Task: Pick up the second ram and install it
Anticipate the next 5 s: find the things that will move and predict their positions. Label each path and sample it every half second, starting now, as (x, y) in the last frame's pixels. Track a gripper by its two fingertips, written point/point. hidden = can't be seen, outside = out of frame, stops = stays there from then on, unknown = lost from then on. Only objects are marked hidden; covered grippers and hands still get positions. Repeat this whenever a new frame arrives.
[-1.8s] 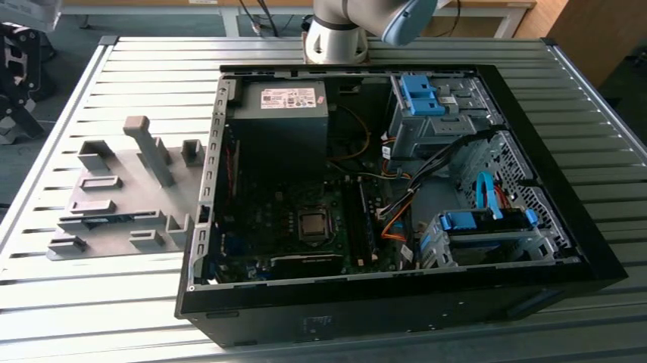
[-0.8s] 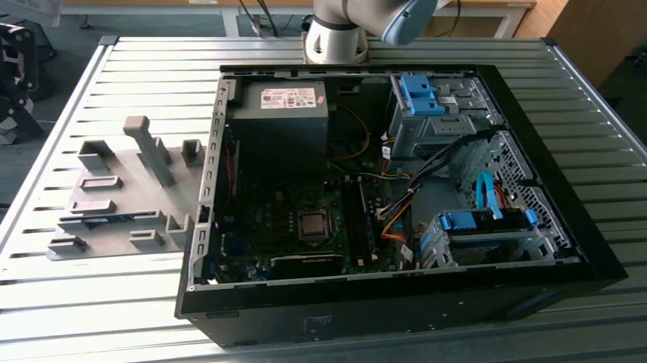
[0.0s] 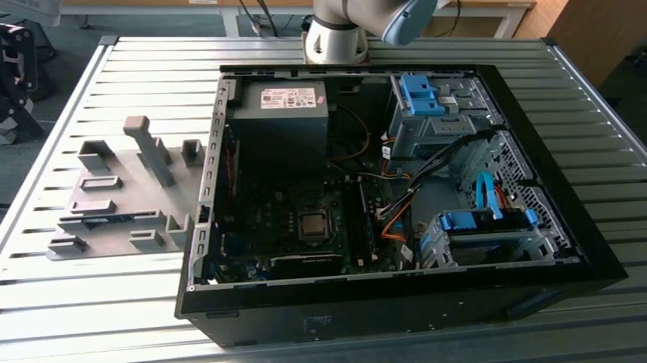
gripper: (36, 140)/(36, 140) (37, 140)/(36, 140) (36, 140)/(36, 140) (36, 140)/(36, 141) (36, 142)/(36, 142) (37, 143)/(36, 143) (37, 144)/(37, 144) (37, 145)/(37, 145) (39, 147)/(39, 147) (42, 151)/(42, 151) (46, 154)/(45, 155)

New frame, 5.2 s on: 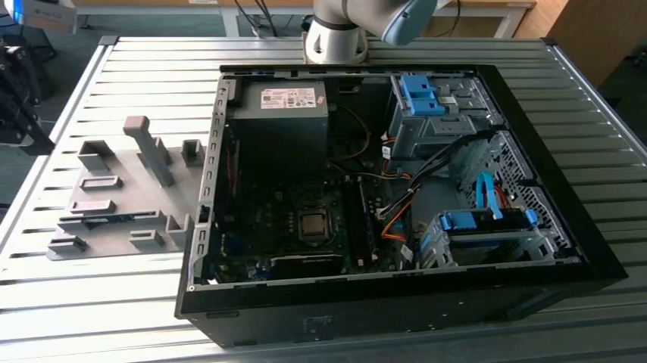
gripper: (47, 155)/(46, 156) (50, 149)/(44, 163) (53, 149)/(47, 163) (58, 153)/(52, 167) (62, 158)/(56, 171) (63, 159)/(57, 172) (63, 159)/(57, 173) (64, 159)/(57, 173) stops

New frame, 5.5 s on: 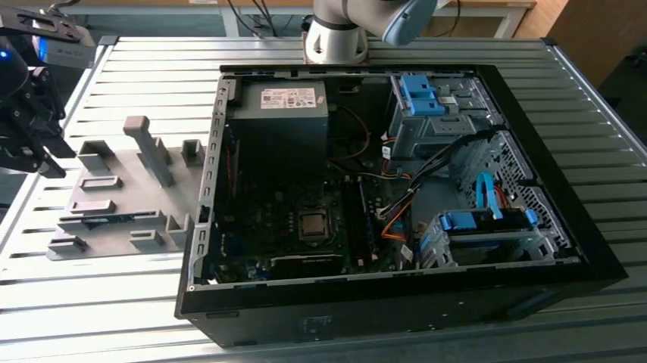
gripper: (68, 160)/(60, 179) (71, 164)/(63, 182) (76, 168)/(68, 186) (79, 171)/(71, 190) (82, 176)/(74, 194) stops

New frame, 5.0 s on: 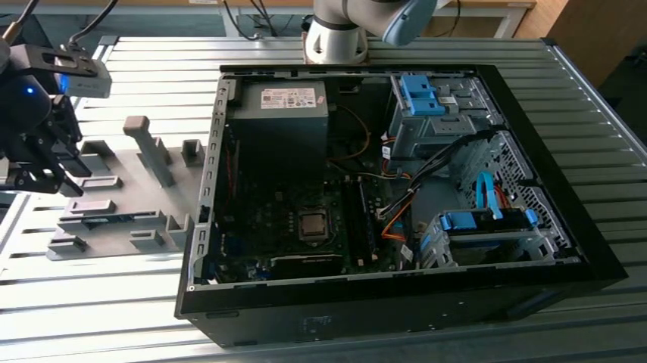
gripper: (85, 179)/(77, 197) (86, 181)/(79, 199) (90, 185)/(83, 202) (93, 188)/(86, 206) (93, 189)/(87, 206) (93, 189)/(86, 206) (92, 189)/(85, 207) (92, 189)/(85, 207) (94, 192)/(87, 209) (97, 195)/(91, 212) (99, 197)/(93, 214)

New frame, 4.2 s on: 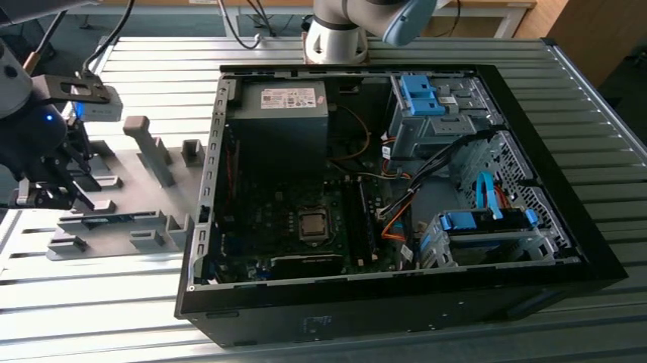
gripper: (95, 193)/(89, 210) (98, 196)/(92, 213) (99, 197)/(93, 214) (100, 201)/(94, 218) (102, 206)/(96, 223) (103, 207)/(97, 224) (104, 207)/(99, 224) (107, 210)/(102, 227) stops

